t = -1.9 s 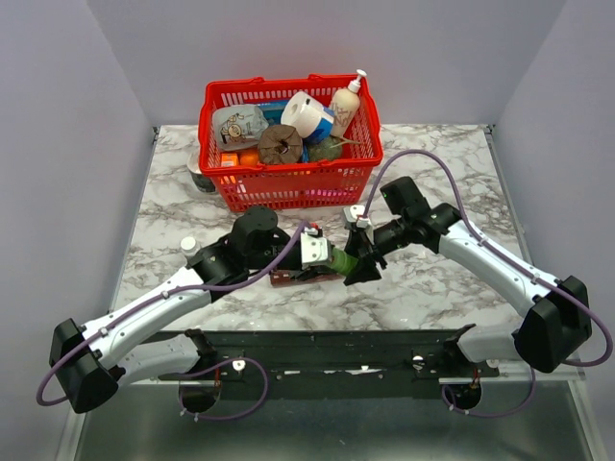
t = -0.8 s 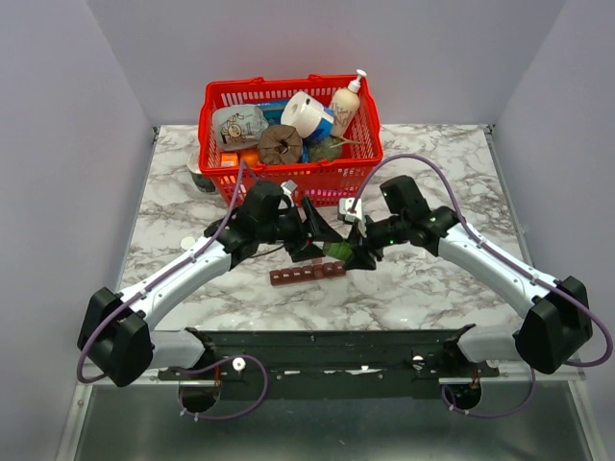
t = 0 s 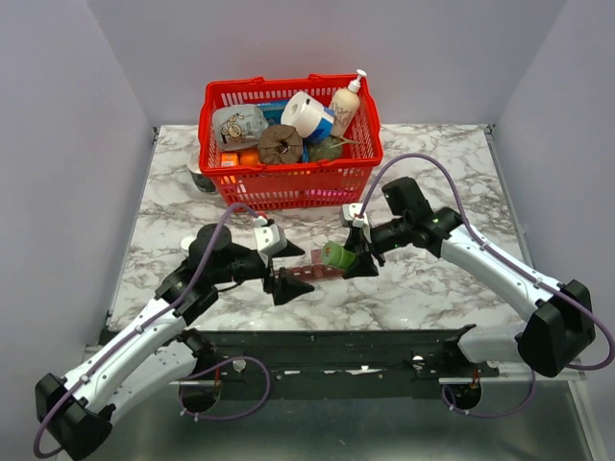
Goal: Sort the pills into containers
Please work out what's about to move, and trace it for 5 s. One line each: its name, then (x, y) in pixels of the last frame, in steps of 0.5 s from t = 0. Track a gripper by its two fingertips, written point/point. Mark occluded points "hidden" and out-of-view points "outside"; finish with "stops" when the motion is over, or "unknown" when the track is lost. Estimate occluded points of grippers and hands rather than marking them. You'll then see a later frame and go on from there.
green pill bottle: (342, 257) (342, 261) (342, 261) (343, 256) (343, 254) (343, 253) (362, 213) (391, 148) (421, 82) (427, 108) (434, 135)
green bottle cap: (330, 254) (330, 258) (329, 257) (329, 251) (298, 245) hidden hidden hidden (249, 264) stops
robot's left gripper: (305, 252)/(315, 285) (326, 245)/(332, 280) (333, 253)/(338, 272) (328, 254)/(338, 260) (297, 240)/(309, 241) (241, 277)/(258, 272) (229, 273)/(259, 263) (241, 241)/(272, 235) (252, 218)/(282, 215) (256, 221)/(285, 219) (256, 226)/(285, 226)
robot's right gripper: (342, 275)/(339, 257) (343, 280)/(339, 262) (344, 281)/(339, 263) (342, 275)/(340, 257) (342, 271)/(340, 253) (342, 269)/(341, 251) (349, 261)/(349, 243) (375, 184)/(381, 164) (399, 87)/(412, 70) (434, 99)/(458, 86) (438, 130)/(459, 117)

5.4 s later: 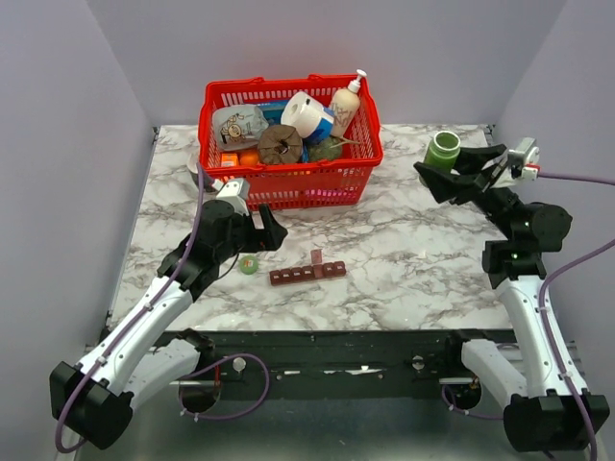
green pill bottle: (439, 158) (413, 192) (385, 226) (361, 254) (349, 256) (338, 258) stops
robot's left gripper: (257, 230)/(286, 230) (258, 229)/(286, 233) (254, 229)/(282, 243) (227, 223)/(260, 236) (194, 221)/(232, 225) (188, 222)/(226, 223) (184, 223)/(222, 223) (180, 223)/(218, 223) stops
robot's right gripper: (419, 160)/(434, 143) (400, 200)/(403, 179) (378, 254)/(374, 235) (360, 268)/(354, 250) (345, 270)/(341, 253) stops

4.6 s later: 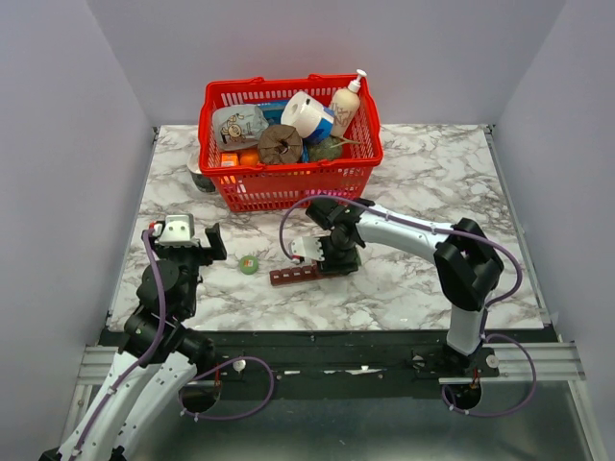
green pill bottle: (340, 258) (340, 258) (340, 257) (341, 257) (340, 258) (335, 259) (340, 244) (347, 240) (353, 239) (359, 237) (361, 247)
robot's left gripper: (177, 224)/(216, 223) (175, 224)/(214, 223) (173, 224)/(212, 223) (173, 225)/(212, 224) (173, 225)/(212, 224) (186, 227)/(224, 226) (221, 239)/(253, 234) (236, 247)/(264, 240) (243, 258)/(271, 253) (237, 264)/(263, 260) (243, 265)/(254, 263)
robot's right gripper: (344, 273)/(340, 256) (344, 273)/(340, 256) (343, 273)/(339, 256) (345, 272)/(340, 255) (342, 274)/(339, 257) (340, 271)/(336, 253) (338, 258)/(333, 240) (340, 234)/(340, 212) (345, 245)/(347, 225) (346, 249)/(348, 229) (346, 252)/(349, 231)

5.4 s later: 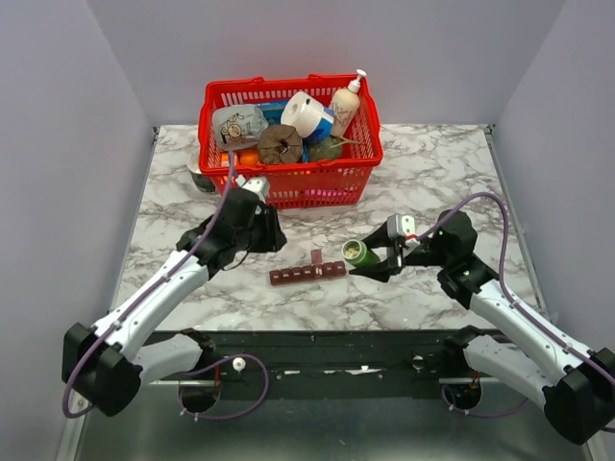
green pill bottle: (362, 255) (363, 246) (362, 238) (361, 239) (361, 241) (359, 249) (358, 249) (360, 236) (363, 223) stops
green bottle cap: hidden (328, 217) (342, 227) (347, 231) (349, 233) (346, 242) (347, 241) (349, 230) (352, 218) stops
robot's left gripper: (269, 239)/(284, 239) (321, 218)/(331, 214) (338, 229)/(349, 225) (339, 230)/(353, 227) (341, 233)/(356, 233) (342, 238)/(353, 246) (335, 243)/(351, 266) (315, 228)/(333, 234) (332, 213)/(355, 196) (337, 227)/(362, 212) (341, 223)/(361, 212)
robot's right gripper: (350, 269)/(349, 247) (350, 258)/(353, 236) (350, 247)/(354, 227) (349, 249)/(353, 229) (350, 252)/(354, 232) (348, 265)/(349, 246) (347, 268)/(344, 248) (349, 252)/(352, 231) (355, 231)/(362, 211) stops

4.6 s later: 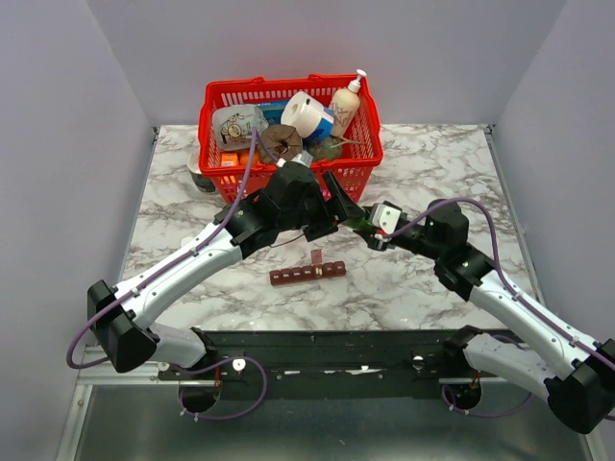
green pill bottle: (364, 223) (364, 223) (366, 230) (362, 255) (360, 260) (363, 246) (369, 228) (372, 223) (373, 225) (368, 259) (365, 264)
green bottle cap: (353, 217) (353, 217) (356, 223) (350, 248) (348, 254) (352, 241) (360, 224) (363, 219) (364, 220) (357, 253) (354, 256)
robot's left gripper: (338, 227)/(363, 212) (342, 222)/(360, 213) (349, 226)/(364, 223) (350, 250)/(360, 261) (347, 247)/(352, 280) (327, 228)/(344, 252) (331, 216)/(356, 208) (343, 224)/(372, 215) (355, 220)/(371, 216) (357, 249)/(364, 264) (340, 247)/(351, 276)
robot's right gripper: (354, 228)/(361, 208) (353, 230)/(361, 209) (355, 237)/(362, 217) (355, 272)/(358, 253) (351, 279)/(350, 259) (355, 261)/(357, 239) (365, 232)/(372, 211) (366, 229)/(373, 208) (365, 231)/(373, 210) (360, 274)/(362, 254) (355, 272)/(355, 251)

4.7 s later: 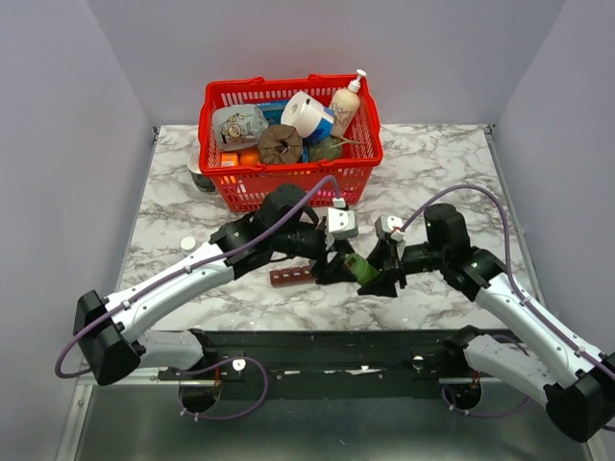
green pill bottle: (364, 271) (366, 257) (369, 244) (371, 239) (372, 248) (369, 261) (364, 271) (364, 269) (364, 262) (365, 256) (367, 255)
green bottle cap: (353, 263) (356, 250) (359, 237) (361, 233) (362, 241) (358, 254) (353, 265) (352, 264) (351, 256) (354, 250) (356, 249)
robot's left gripper: (355, 254)/(358, 281) (330, 228)/(348, 241) (344, 221)/(368, 212) (347, 231)/(371, 223) (356, 231)/(370, 232) (356, 249)/(362, 265) (354, 256)/(353, 276) (355, 246)/(351, 280) (333, 221)/(344, 254) (352, 228)/(363, 245) (345, 234)/(367, 250)
robot's right gripper: (357, 289)/(356, 270) (358, 256)/(362, 234) (363, 242)/(369, 221) (363, 244)/(370, 223) (363, 251)/(369, 230) (357, 277)/(358, 257) (355, 287)/(353, 266) (354, 286)/(352, 266) (354, 280)/(353, 259) (353, 270)/(355, 249) (353, 267)/(356, 246)

